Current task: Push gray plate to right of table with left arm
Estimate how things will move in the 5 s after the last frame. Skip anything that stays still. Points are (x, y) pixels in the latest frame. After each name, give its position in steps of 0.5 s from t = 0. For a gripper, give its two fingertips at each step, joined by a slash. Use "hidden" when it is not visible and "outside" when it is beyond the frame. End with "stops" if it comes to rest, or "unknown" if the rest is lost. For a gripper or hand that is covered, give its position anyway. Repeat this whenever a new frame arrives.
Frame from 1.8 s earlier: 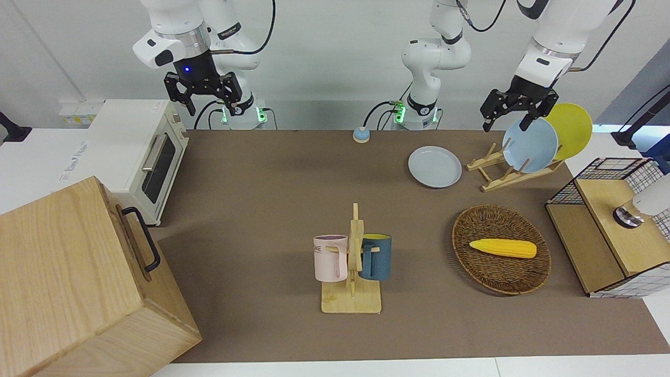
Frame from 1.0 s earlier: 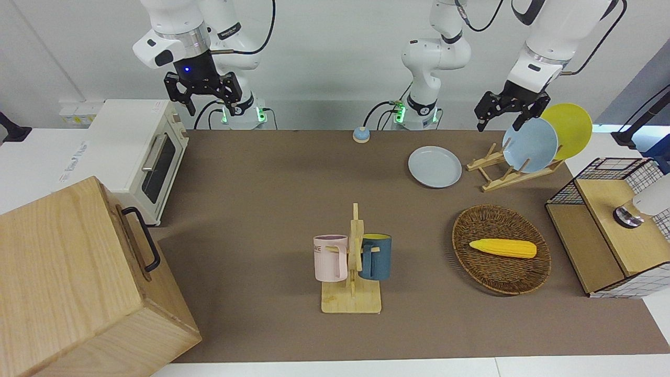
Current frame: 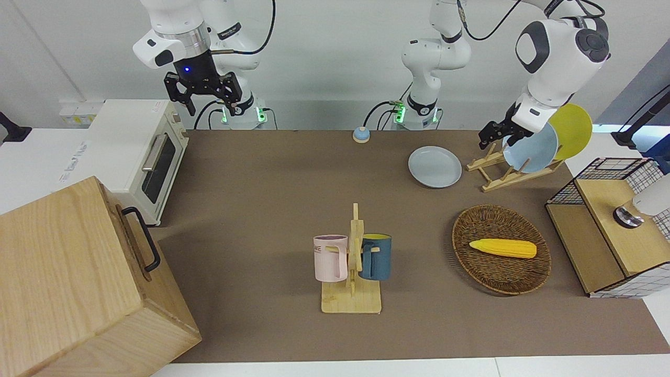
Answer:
robot's left gripper: (482, 147)/(508, 143) (471, 154)/(494, 151) (459, 164)/(480, 160) (453, 163)/(474, 161) (453, 161)/(474, 159) (452, 158)/(473, 156) (450, 156)/(469, 154) (448, 155)/(467, 154) (446, 156)/(464, 155) (444, 161)/(459, 161) (448, 162)/(453, 162)

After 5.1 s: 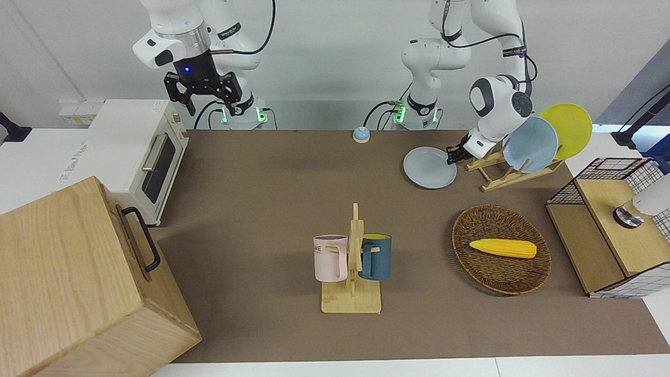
gray plate: (430, 168) (429, 167) (416, 168) (402, 170) (388, 172) (373, 172) (358, 173) (345, 173) (332, 174) (320, 174) (315, 173)
robot's left gripper: (449, 162)/(452, 162) (450, 163)/(450, 163) (441, 165)/(441, 165) (422, 168)/(423, 168) (410, 169)/(411, 169) (396, 167)/(396, 167) (380, 168)/(381, 167) (366, 168)/(367, 168) (350, 169)/(351, 169) (342, 169)/(343, 169) (333, 168)/(333, 168)

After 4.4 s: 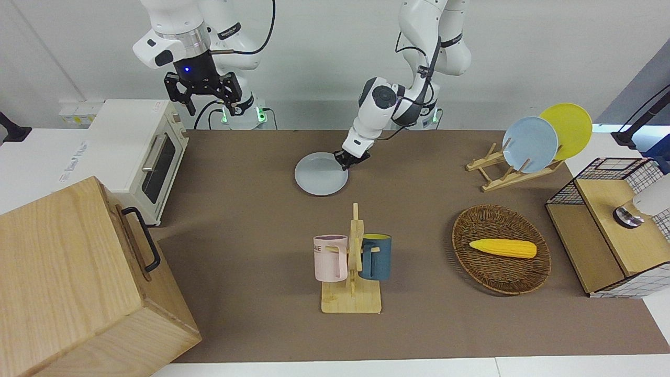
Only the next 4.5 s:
gray plate: (321, 174) (316, 173) (311, 173) stops
robot's left gripper: (344, 169)/(345, 169) (335, 168)/(335, 168) (329, 170)/(330, 169) (322, 169)/(338, 169) (324, 171)/(347, 171) (340, 167)/(364, 168) (385, 167)/(410, 168) (417, 158)/(444, 159) (438, 137)/(467, 137) (451, 111)/(482, 111)

